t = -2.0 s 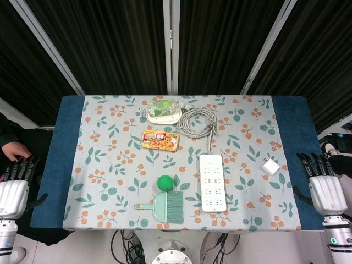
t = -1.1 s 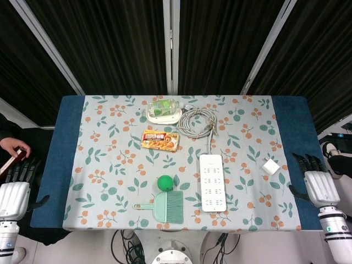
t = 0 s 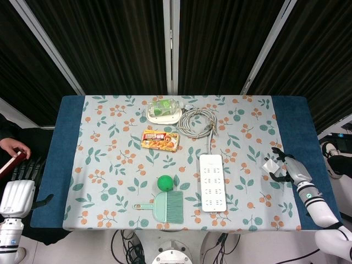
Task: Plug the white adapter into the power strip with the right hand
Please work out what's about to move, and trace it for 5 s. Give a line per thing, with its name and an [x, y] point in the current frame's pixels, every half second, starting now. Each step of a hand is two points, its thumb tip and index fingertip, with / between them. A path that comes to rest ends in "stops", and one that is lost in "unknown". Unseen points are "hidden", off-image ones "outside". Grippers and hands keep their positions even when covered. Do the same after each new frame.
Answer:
white adapter: [271, 167] [266, 172] [267, 170] [266, 170] [262, 168] [251, 168] [249, 172] stops
dark red phone: [11, 164] [8, 168] [9, 167] [10, 168] [9, 168] [9, 166] [10, 166] [6, 161] [1, 147] hidden hidden
left robot hand: [53, 195]/[46, 160] [51, 196]/[44, 161] [52, 197]/[45, 162] [53, 197]/[46, 162] [52, 198]/[45, 163] [52, 198]/[44, 163] [52, 198]/[44, 164] [51, 200]/[43, 166] stops
right robot hand: [270, 173]/[272, 148] [251, 180]/[249, 156] [264, 184]/[261, 154] [273, 178]/[268, 155] [266, 173]/[262, 160] [256, 174]/[252, 159] [254, 178]/[251, 156] [255, 181]/[251, 166] [253, 180]/[251, 167] [253, 179]/[250, 167] [251, 176]/[248, 165]
human hand: [15, 156]/[28, 158] [16, 157]/[22, 161] [14, 157]/[23, 160] [10, 159]/[25, 161] [12, 158]/[24, 160] [12, 156]/[24, 159] [13, 155]/[26, 155] [5, 154]/[14, 159] [1, 152]/[3, 163] outside outside

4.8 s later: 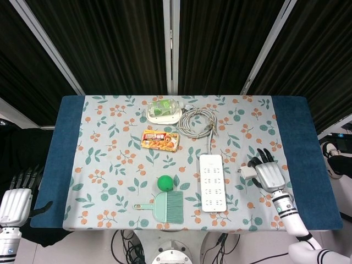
white adapter: [249, 173] [246, 170] [250, 168] [254, 164] [259, 160] [258, 159] [252, 162] hidden hidden [243, 167] [243, 167]
right robot hand: [252, 178]/[249, 166] [249, 174]/[246, 164] [253, 172]/[250, 163] [256, 168]/[252, 156] [259, 165]/[253, 151] [257, 164]/[253, 151] [247, 168]/[242, 155] [241, 171]/[231, 155] [243, 174]/[233, 151] [247, 174]/[243, 154] [247, 172]/[246, 157]

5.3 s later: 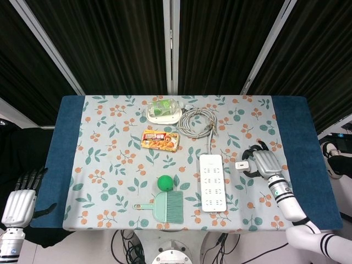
white adapter: [243, 167] [241, 165] [235, 162] [214, 166] [212, 167] [213, 167] stops
right robot hand: [244, 171]/[243, 159] [243, 169]/[243, 160] [237, 167]/[238, 158] [216, 171]/[216, 161] [215, 172]/[214, 162] [216, 172]/[216, 162] [217, 173]/[216, 163] [215, 173]/[214, 163] [218, 174]/[217, 164] [223, 171]/[219, 160] [219, 170]/[215, 164]

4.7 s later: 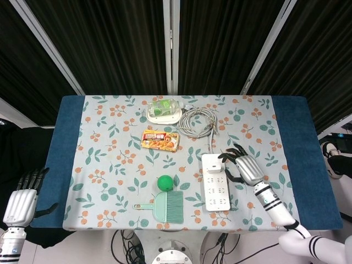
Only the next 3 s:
right robot hand: [225, 169]/[218, 157] [215, 170]/[213, 169] [202, 169]/[200, 167] [200, 168]/[199, 166] [203, 169]/[201, 167] [216, 164]/[214, 162] [252, 170]/[250, 142]

